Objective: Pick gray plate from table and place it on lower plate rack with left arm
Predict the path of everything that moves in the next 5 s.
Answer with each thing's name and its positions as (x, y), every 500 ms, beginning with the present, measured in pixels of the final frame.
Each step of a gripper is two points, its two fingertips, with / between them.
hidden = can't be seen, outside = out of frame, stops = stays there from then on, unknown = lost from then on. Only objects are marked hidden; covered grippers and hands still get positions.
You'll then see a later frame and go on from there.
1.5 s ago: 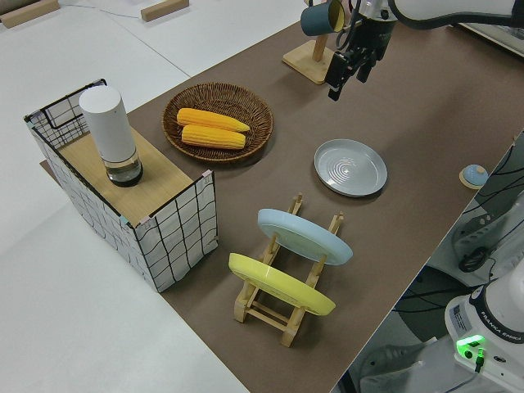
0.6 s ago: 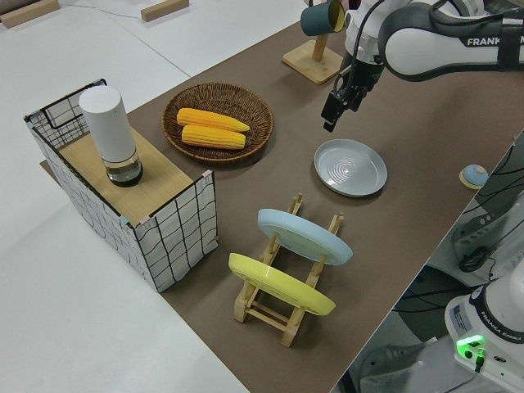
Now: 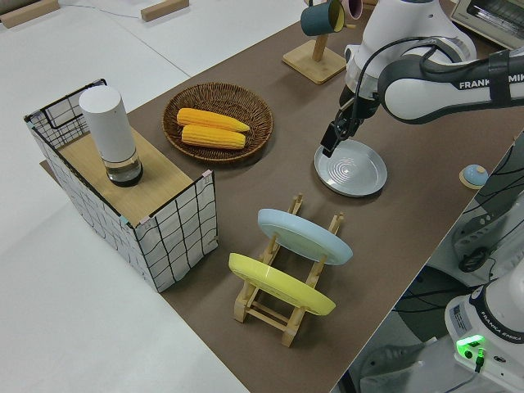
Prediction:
gray plate: (350, 168) (350, 168) (350, 168) (351, 168) (352, 167) (354, 167) (358, 166) (361, 159) (361, 149) (361, 132) (360, 111)
robot's left gripper: (348, 135)/(327, 155) (348, 154)/(328, 174) (348, 162)/(329, 182) (347, 171)/(328, 191) (344, 178)/(326, 197) (334, 186)/(330, 190) (334, 189)/(334, 189) (339, 186)/(339, 186) (339, 179)/(339, 179) (336, 154)/(336, 154) (330, 135)/(330, 135)

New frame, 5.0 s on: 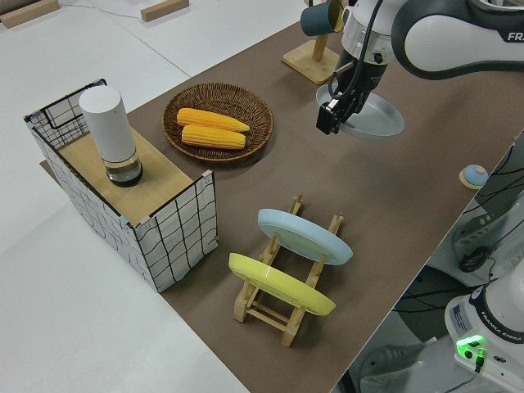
gray plate: (360, 111) (343, 131) (326, 151) (329, 159) (332, 168) (335, 176) (333, 182) (331, 189) (329, 194) (328, 198) (327, 200)
robot's left gripper: (330, 135)/(330, 135) (305, 141)/(305, 141) (294, 150)/(294, 150) (308, 165)/(308, 165) (310, 171)/(310, 171) (317, 175)/(317, 175) (326, 182)/(326, 182) (321, 189)/(321, 189) (317, 193)/(317, 193) stops

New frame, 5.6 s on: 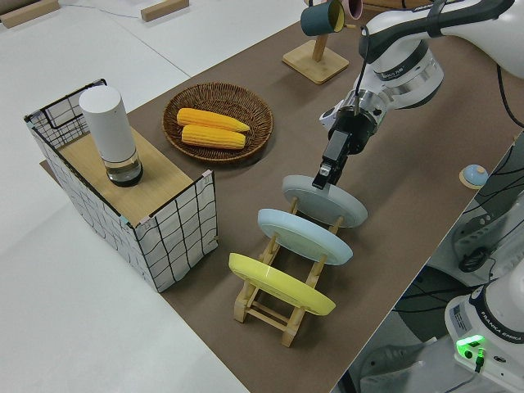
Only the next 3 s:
robot's left gripper: (316, 198)/(317, 188) (312, 185)/(314, 161) (316, 142)/(309, 124) (338, 98)/(324, 98) (346, 72)/(320, 87) (347, 55)/(317, 70) (354, 67)/(322, 81)

